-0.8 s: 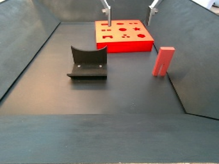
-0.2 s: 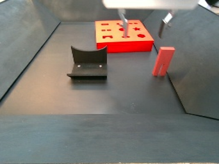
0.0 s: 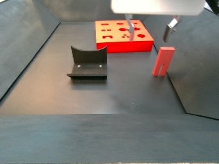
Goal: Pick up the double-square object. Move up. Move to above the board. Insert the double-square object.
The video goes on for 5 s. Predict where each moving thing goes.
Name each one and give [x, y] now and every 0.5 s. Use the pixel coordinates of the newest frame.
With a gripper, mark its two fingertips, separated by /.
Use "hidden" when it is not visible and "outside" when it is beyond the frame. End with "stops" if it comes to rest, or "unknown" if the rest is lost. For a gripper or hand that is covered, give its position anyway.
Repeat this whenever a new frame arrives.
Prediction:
red double-square peg: [163, 62] [163, 62] [166, 61] [164, 61] [164, 61] [165, 61] [165, 61] [164, 60] [166, 53] [168, 41] [170, 24]
gripper: [133, 40]/[162, 41] [148, 44]/[176, 44] [161, 54]/[185, 54] [157, 52]/[181, 53] [152, 53]/[177, 55] [160, 54]/[171, 54] [160, 54]/[172, 55] [159, 53]/[171, 54] [160, 47]/[172, 48] [163, 34]/[175, 35] [164, 15]/[176, 16]

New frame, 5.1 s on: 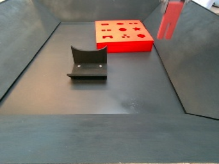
red double-square peg: [170, 20] [175, 0] [154, 0] hidden hidden hidden [107, 1] [103, 7] [105, 14] [106, 19] [107, 27]
gripper: [164, 11]/[177, 12] outside outside outside outside outside outside outside [100, 8]/[109, 8] [101, 14]/[110, 13] [102, 23]/[110, 23]

